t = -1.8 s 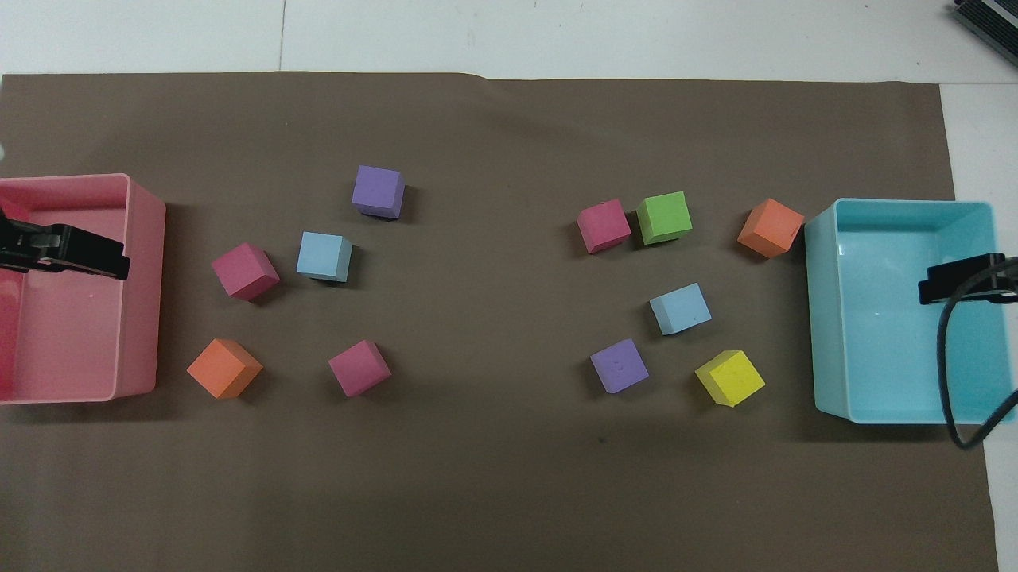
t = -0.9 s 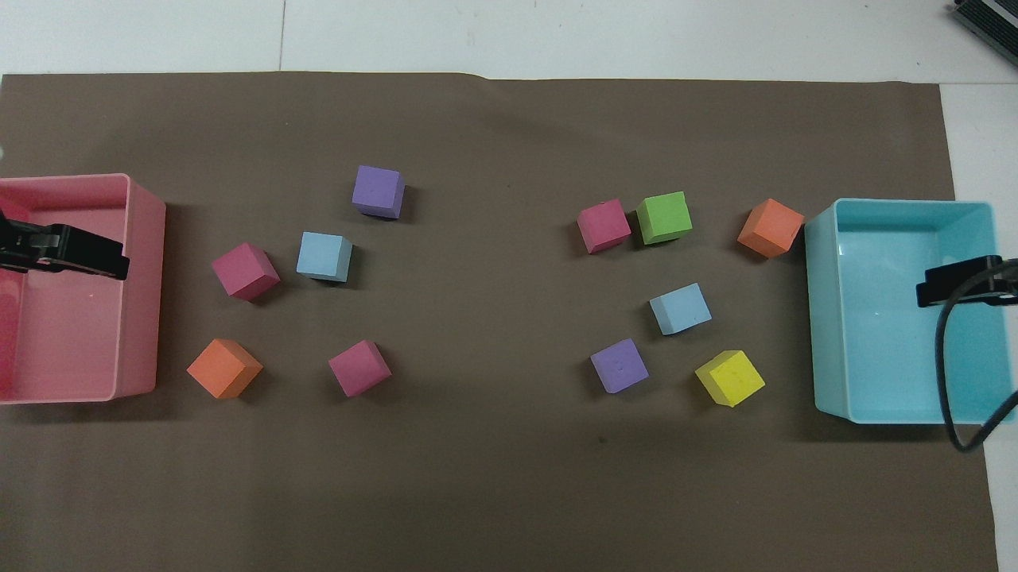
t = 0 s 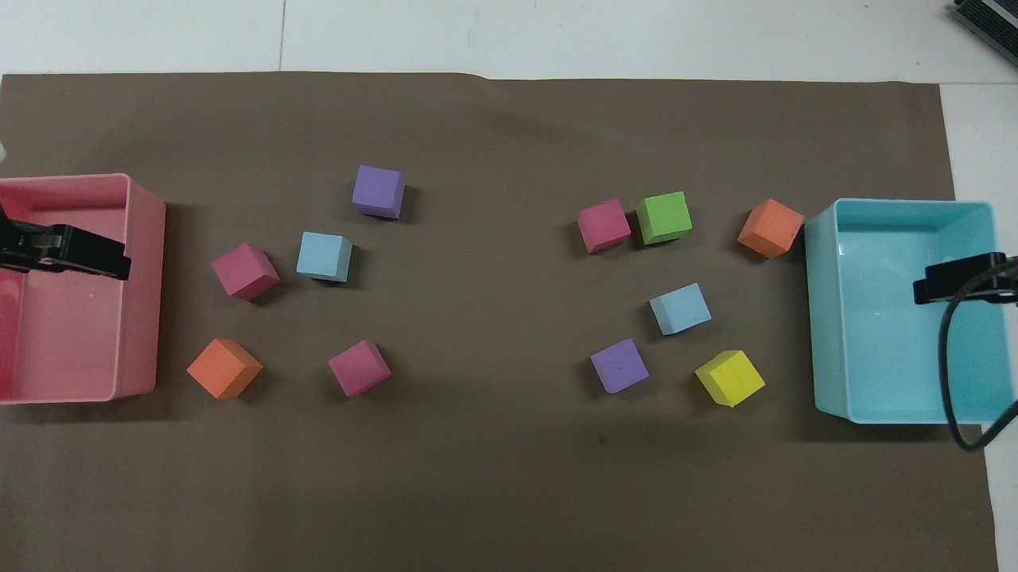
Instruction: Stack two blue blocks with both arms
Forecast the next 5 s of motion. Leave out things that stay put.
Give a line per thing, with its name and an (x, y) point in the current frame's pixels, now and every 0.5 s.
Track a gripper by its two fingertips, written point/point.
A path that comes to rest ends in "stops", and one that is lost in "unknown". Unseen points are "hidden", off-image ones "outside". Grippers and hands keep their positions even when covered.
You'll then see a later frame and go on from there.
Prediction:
robot's right gripper: (1016, 294)/(921, 292) (995, 300)/(902, 299) (875, 289)/(799, 294) (787, 268)/(727, 290) (722, 276)/(674, 306) (711, 283)/(670, 315) (705, 283)/(667, 318) (711, 275)/(673, 310) (701, 291)/(664, 324) (688, 297)/(651, 327) (690, 301)/(665, 323)

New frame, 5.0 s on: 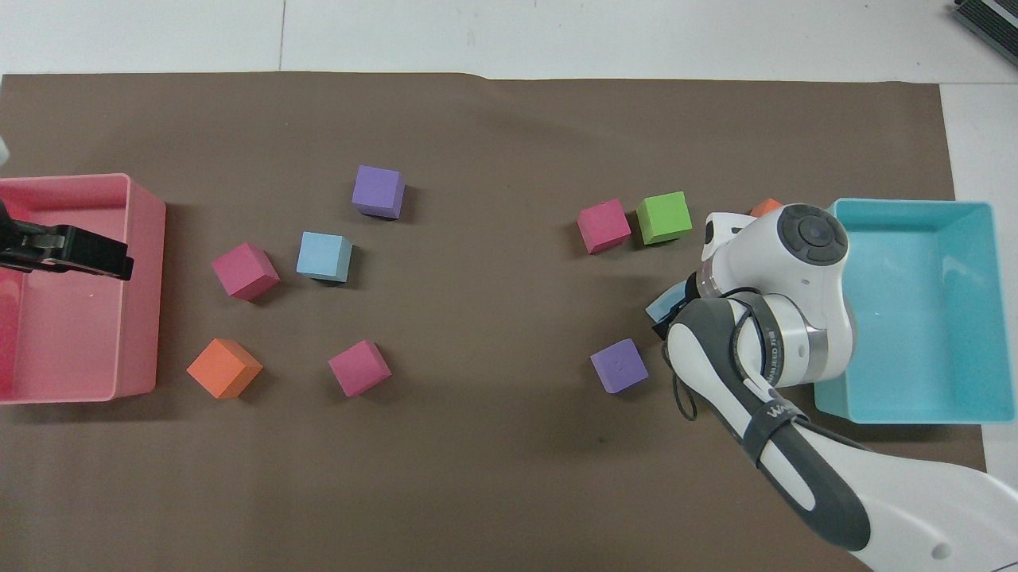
light blue block: (676, 308) (684, 296) hidden hidden hidden hidden hidden (487, 299) stops
robot's left gripper: (121, 268)/(27, 262) (121, 268)/(27, 262) (121, 268)/(28, 262) (121, 268)/(28, 262) (121, 268)/(28, 262) (121, 268)/(28, 262) (121, 268)/(28, 262) (121, 268)/(28, 262) (121, 257)/(28, 251) (193, 243)/(109, 232) (263, 239)/(192, 229)
robot's right gripper: (690, 301)/(665, 323) (714, 273)/(680, 287) (658, 294)/(621, 304) (582, 302)/(544, 309) (535, 300)/(499, 305) (511, 298)/(475, 303) (506, 300)/(470, 304) (516, 300)/(462, 306) (540, 273)/(479, 275) (574, 273)/(509, 269) (581, 271)/(534, 267)

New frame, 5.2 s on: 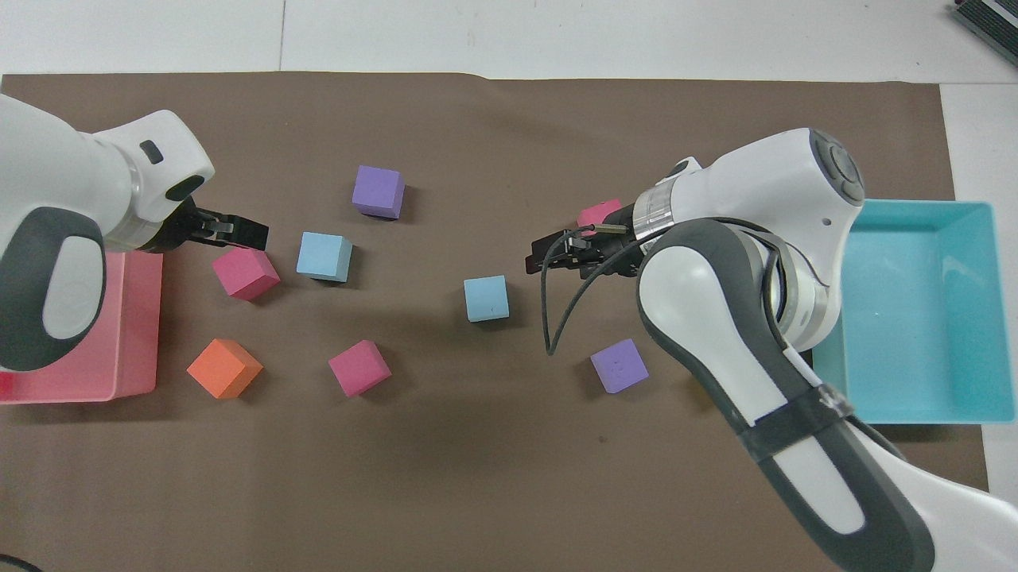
light blue block: (324, 256) (324, 256) (324, 256) (324, 256) (321, 256) (332, 253) (396, 256) (472, 273) (488, 282) (487, 284) hidden
robot's left gripper: (303, 241)/(238, 232) (338, 242)/(279, 236) (344, 254)/(289, 249) (341, 263)/(299, 261) (338, 263)/(304, 262) (322, 258)/(283, 259) (414, 256)/(374, 262) (478, 273)/(441, 281) (504, 285)/(467, 292) (501, 289)/(465, 297) (503, 296)/(467, 303)
robot's right gripper: (574, 278)/(545, 276) (542, 290)/(541, 290) (529, 292)/(529, 292) (526, 297)/(525, 296) stops

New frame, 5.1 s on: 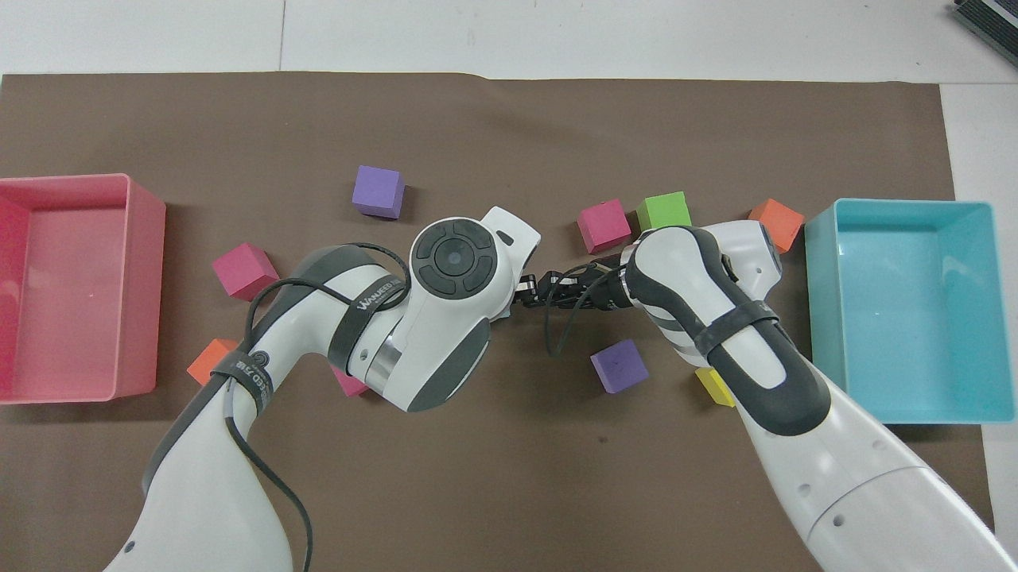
robot's left gripper: (503, 296)/(467, 303) (501, 297)/(465, 304) (502, 300)/(466, 307) (499, 299)/(463, 306) (499, 299)/(463, 307) (500, 299)/(464, 307) (500, 300)/(464, 307) (499, 299)/(464, 307) (509, 297)/(454, 308) (504, 284)/(443, 298) (399, 275)/(328, 284)
robot's right gripper: (527, 302)/(527, 302) (527, 302)/(527, 302) (527, 302)/(527, 302) (527, 302)/(527, 302) (527, 302)/(527, 302) (527, 302)/(526, 302) (527, 302)/(526, 302) (527, 302)/(526, 302) (526, 302)/(526, 302) (526, 300)/(526, 300) (552, 278)/(551, 278)

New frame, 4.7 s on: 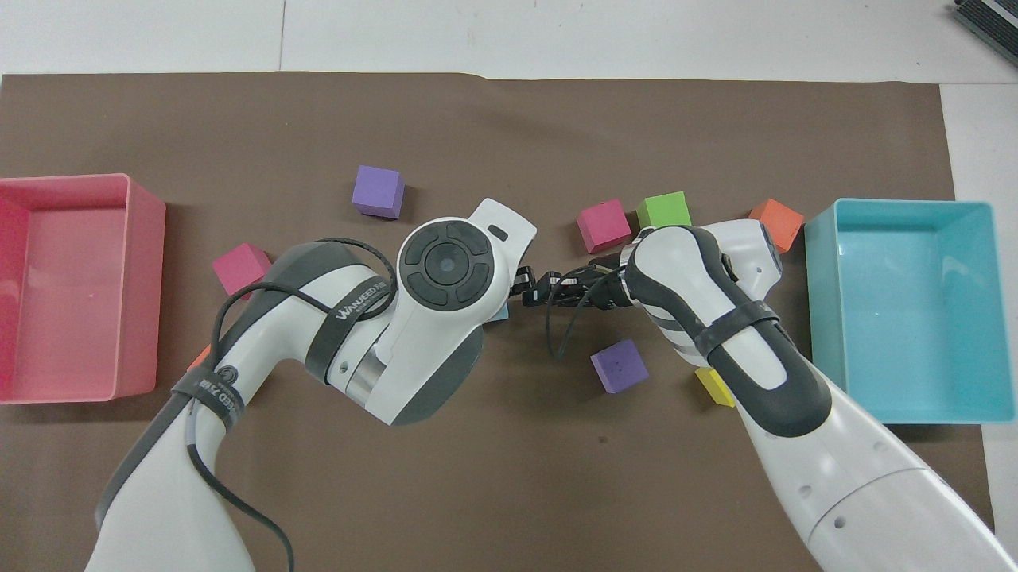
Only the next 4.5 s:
robot's left gripper: (468, 278)/(401, 291) (344, 283)/(271, 288) (222, 272)/(138, 268) (138, 252)/(43, 244) (150, 260)/(59, 248) (140, 279)/(47, 267) (133, 282)/(41, 272) (138, 292)/(47, 281) stops
robot's right gripper: (532, 290)/(532, 290) (583, 262)/(581, 262) (690, 243)/(649, 251) (782, 228)/(721, 242) (898, 244)/(828, 244) (992, 272)/(911, 269) outside/(949, 259) (1016, 261)/(927, 258) (1007, 260)/(915, 259) (1010, 265)/(918, 265)

